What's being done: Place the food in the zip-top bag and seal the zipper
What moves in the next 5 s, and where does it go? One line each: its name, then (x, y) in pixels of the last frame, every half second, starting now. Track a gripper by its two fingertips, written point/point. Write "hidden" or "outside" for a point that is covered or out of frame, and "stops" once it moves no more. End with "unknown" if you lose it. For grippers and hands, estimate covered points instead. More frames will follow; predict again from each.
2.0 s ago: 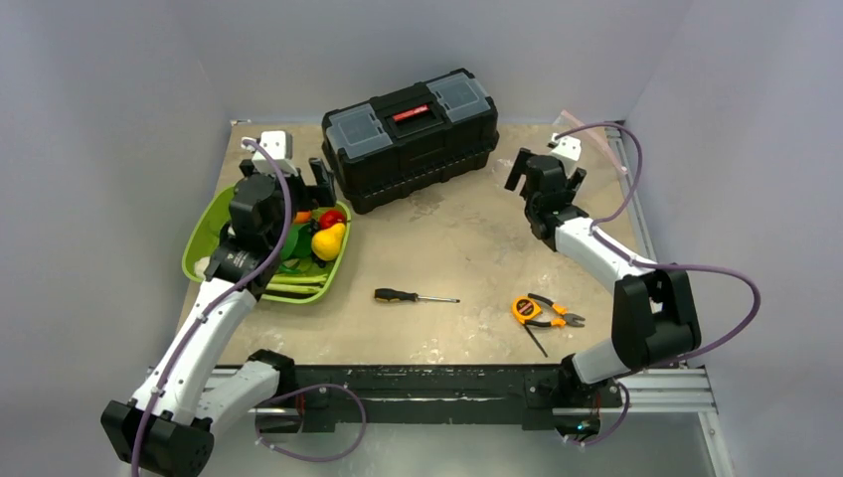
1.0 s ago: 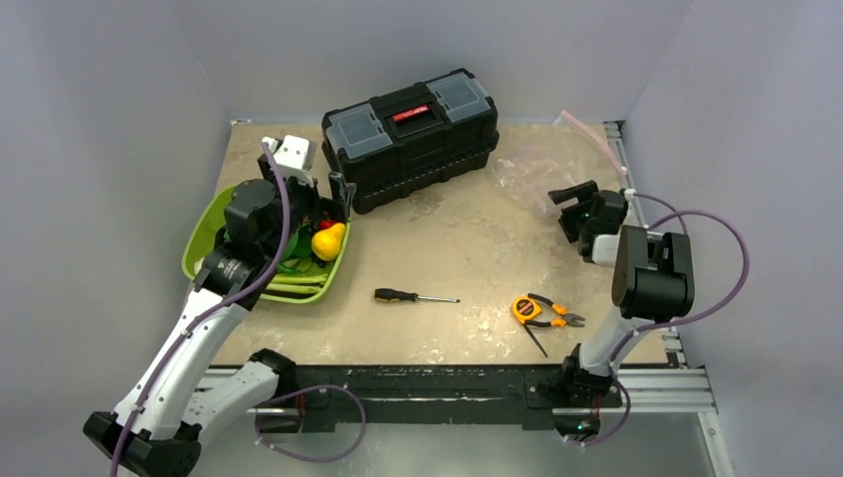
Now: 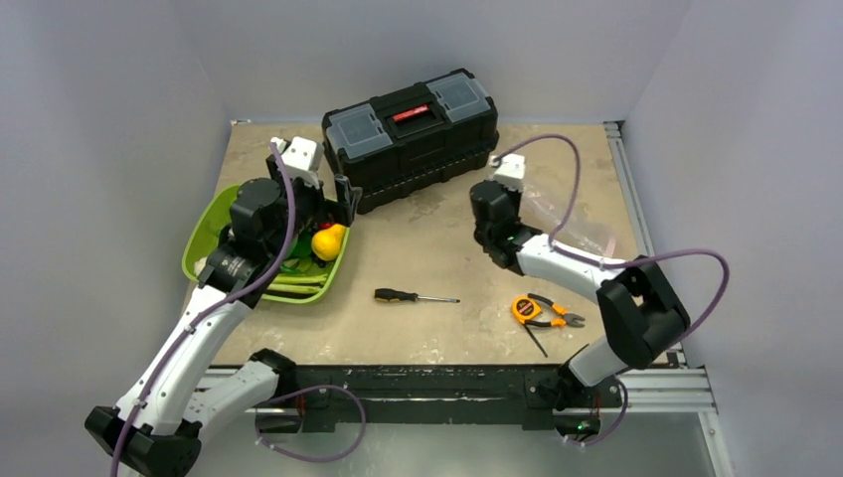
clear zip-top bag: (558, 225) (477, 231) (474, 231) (474, 231) (474, 231) (474, 231) (475, 229) (477, 218) (480, 206) (496, 191) hidden
robot's left gripper: (316, 174)/(359, 188) (290, 174)/(337, 182) (292, 175)/(339, 183) (307, 177)/(351, 188) (317, 180)/(360, 191) (323, 182)/(364, 194) (325, 182)/(366, 194) (325, 182)/(366, 194) (335, 184)/(375, 197) (348, 187)/(385, 201) (340, 186)/(379, 198)
robot's right gripper: (508, 189)/(510, 190) (390, 232)/(423, 218) (483, 191)/(510, 203) (535, 228)/(549, 246) (531, 225)/(536, 230) (537, 222)/(543, 229) (536, 227)/(543, 234) (530, 230)/(535, 235) (512, 229)/(513, 230) (533, 164)/(534, 164) (544, 150)/(546, 150)

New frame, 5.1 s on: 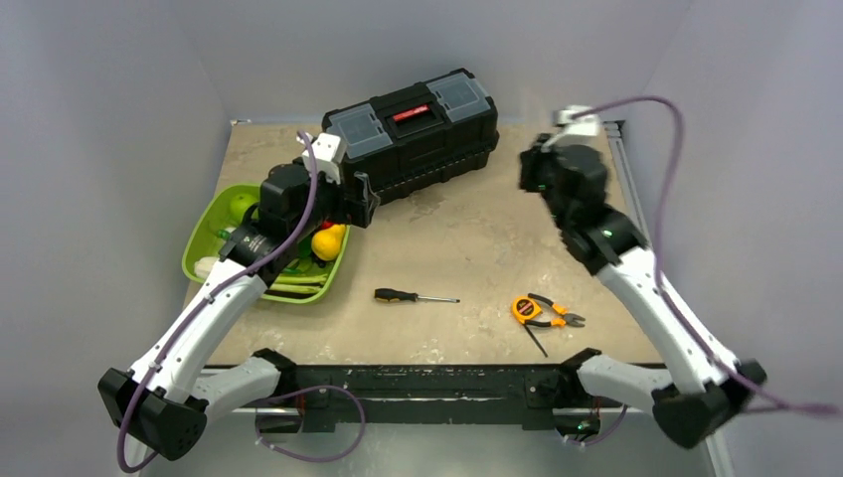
clear zip-top bag: hidden (453, 231) (441, 213) (449, 212) (450, 214) (448, 217) (450, 220) (452, 223) (451, 226) (449, 229) (444, 224)
robot's left gripper: (338, 186)/(378, 198) (314, 180)/(358, 187) (363, 203)/(395, 204) (387, 220)/(408, 218) (386, 220)/(405, 218) (389, 217)/(400, 216) (393, 218)/(399, 218) (395, 218)/(396, 218) stops
robot's right gripper: (517, 157)/(518, 157) (404, 258)/(405, 257) (400, 229)/(401, 229) (401, 229)/(403, 229) (402, 229)/(403, 228) (396, 235)/(398, 234) (396, 235)/(398, 234) (393, 236)/(405, 232) (403, 222)/(420, 217) (402, 221)/(407, 220) (444, 207)/(446, 206)

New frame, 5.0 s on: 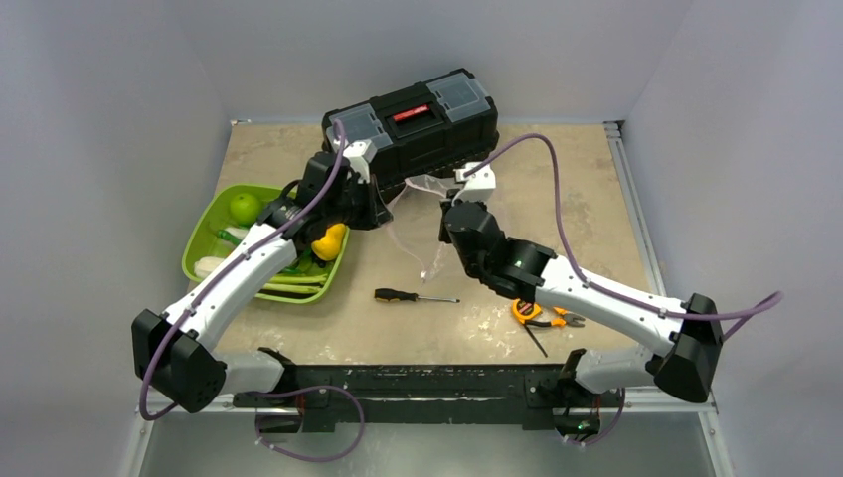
clear zip-top bag: (444, 224) (465, 220) hidden (453, 233) (438, 222) (440, 221) (440, 221) (439, 221) (435, 223) (432, 226) (429, 230)
yellow pear: (328, 242) (328, 242) (328, 242) (328, 242) (328, 242) (328, 242) (328, 243) (345, 238) (386, 231) (406, 239) (426, 247)
robot's left gripper: (390, 216)/(391, 216) (380, 211)/(404, 215) (354, 196)/(391, 202) (336, 201)/(375, 206) (312, 226)/(351, 234) (310, 235)/(342, 243) (313, 237)/(342, 244) (311, 229)/(332, 233) (381, 249)/(393, 244) (382, 248)/(394, 238) (385, 249)/(399, 238)
robot's right gripper: (445, 206)/(446, 206) (452, 208)/(453, 207) (527, 176)/(528, 176) (422, 233)/(423, 232) (410, 222)/(411, 222) (412, 221)/(413, 221) (411, 222)/(412, 221) (411, 222)/(412, 222) (407, 220)/(408, 219) (403, 219)/(404, 218) (397, 220)/(398, 220)

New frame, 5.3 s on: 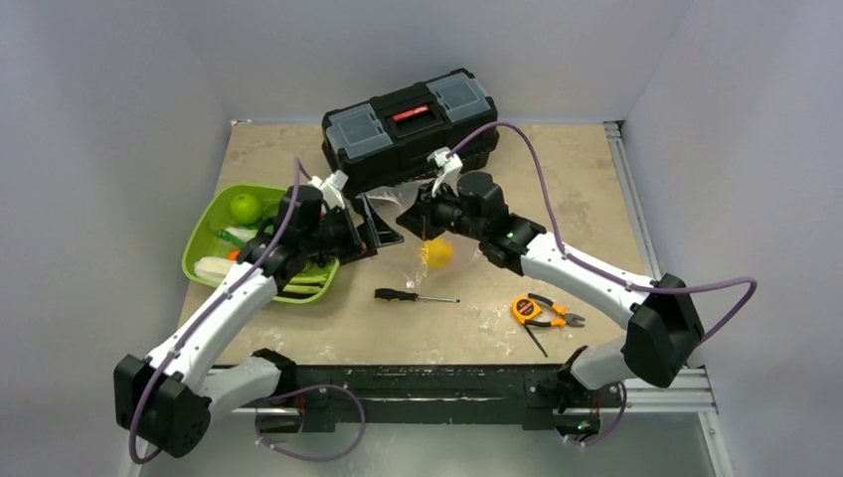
red pear-shaped fruit: hidden (332, 221) (332, 221) (332, 221) (332, 221) (332, 221) (332, 221) (330, 219) (340, 220) (384, 232) (399, 242)
robot's left gripper: (376, 250)/(401, 238) (319, 244)/(357, 236) (313, 209)/(343, 200) (316, 211)/(335, 210) (315, 213)/(335, 212) (321, 223)/(336, 221) (322, 222)/(334, 221) (318, 215)/(330, 214) (321, 229)/(331, 228) (387, 236)/(393, 241) (385, 250)/(390, 252)

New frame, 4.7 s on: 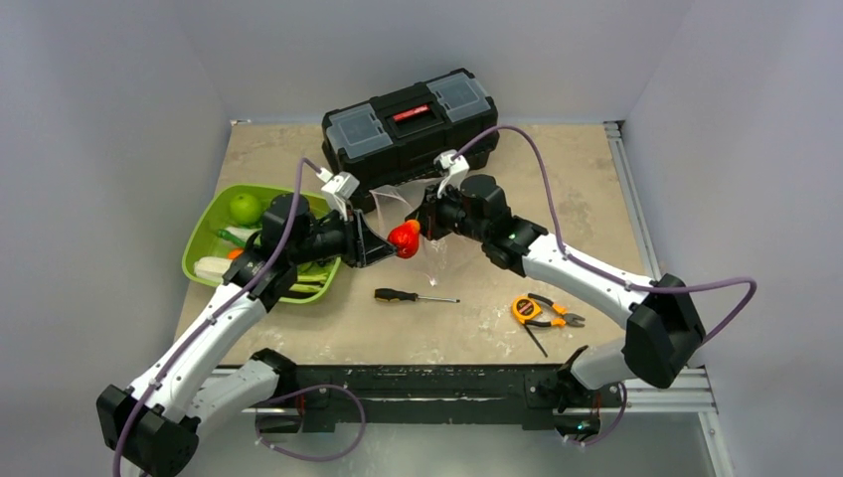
red pear-shaped fruit: (404, 238) (395, 244) (395, 243) (402, 246) (433, 242) (458, 240) (465, 240) stops
robot's left gripper: (391, 245)/(397, 248) (381, 251)/(387, 253) (383, 254)/(388, 255) (384, 257)/(389, 258) (378, 249)/(399, 253) (314, 240)/(350, 237) (313, 241)/(335, 234) (315, 241)/(335, 234) (309, 247)/(331, 238) (320, 247)/(323, 246) (312, 229)/(313, 229)

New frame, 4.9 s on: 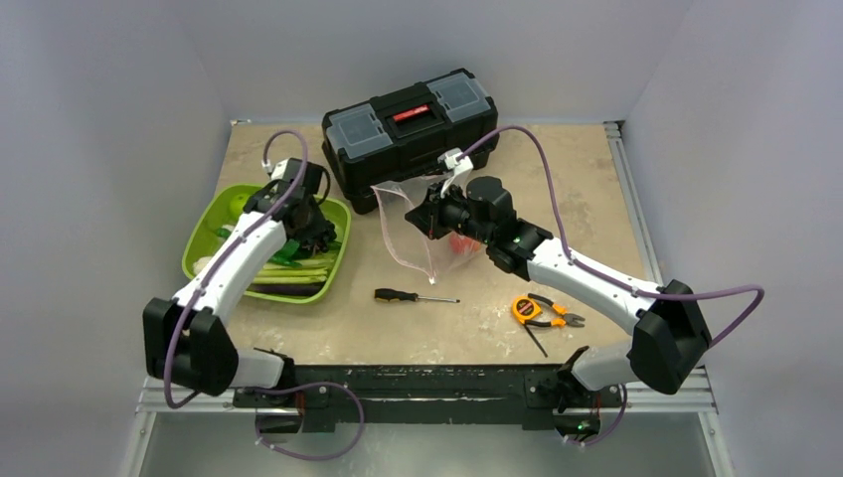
bunch of dark grapes: (317, 235) (334, 230) (350, 235) (370, 320) (378, 356) (378, 356) (382, 357) (382, 307) (387, 257) (394, 246) (397, 244)
robot's left gripper: (313, 231)/(314, 230) (296, 222)/(298, 222) (340, 220)/(341, 220) (374, 222)/(375, 222) (353, 284)/(378, 281) (332, 347)/(368, 340) (355, 356)/(377, 350) (366, 291)/(372, 291) (355, 243)/(361, 244) (373, 223)/(379, 227) (376, 222)/(382, 225)

